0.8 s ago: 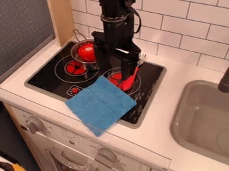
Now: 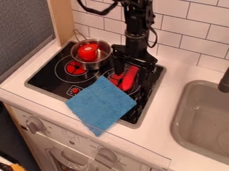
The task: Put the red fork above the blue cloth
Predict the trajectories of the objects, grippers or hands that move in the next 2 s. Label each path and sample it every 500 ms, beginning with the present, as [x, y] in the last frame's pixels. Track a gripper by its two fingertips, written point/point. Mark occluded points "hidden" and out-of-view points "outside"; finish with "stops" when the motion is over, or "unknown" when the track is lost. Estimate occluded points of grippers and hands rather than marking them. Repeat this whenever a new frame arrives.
red-handled fork: [132, 74] [134, 75] [129, 76] [113, 79] [103, 81]
black robot gripper: [118, 75]/[141, 84] [124, 77]/[140, 84] [120, 79]/[133, 86] [101, 83]/[114, 89] [90, 85]/[103, 91]

